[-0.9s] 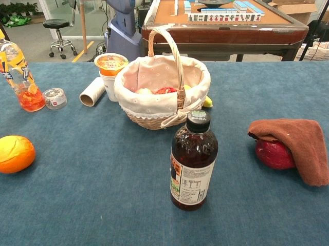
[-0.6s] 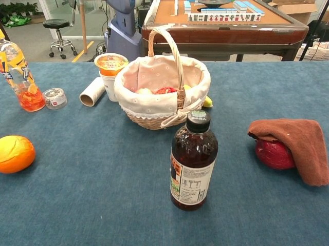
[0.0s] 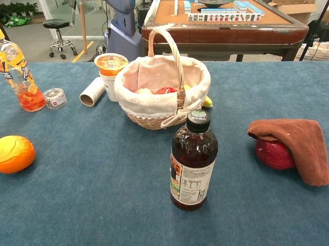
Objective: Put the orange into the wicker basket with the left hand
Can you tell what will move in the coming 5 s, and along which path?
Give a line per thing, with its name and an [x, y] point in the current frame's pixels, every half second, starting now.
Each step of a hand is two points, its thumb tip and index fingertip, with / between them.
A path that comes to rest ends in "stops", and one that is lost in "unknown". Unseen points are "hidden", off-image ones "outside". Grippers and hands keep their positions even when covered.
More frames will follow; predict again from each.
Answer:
orange: [14, 154] [14, 154] [18, 149] [17, 145] [28, 109] [67, 84] [99, 66] [124, 72] [149, 82] [145, 89] [145, 89]
left robot hand: outside [0, 150]/[24, 109] [5, 162]/[38, 121] [10, 162]/[36, 129] [26, 129]/[48, 93] [67, 104]/[86, 69] [101, 84]/[114, 48] [120, 80]/[132, 44] [123, 79]/[134, 21] [57, 94]/[73, 32] outside

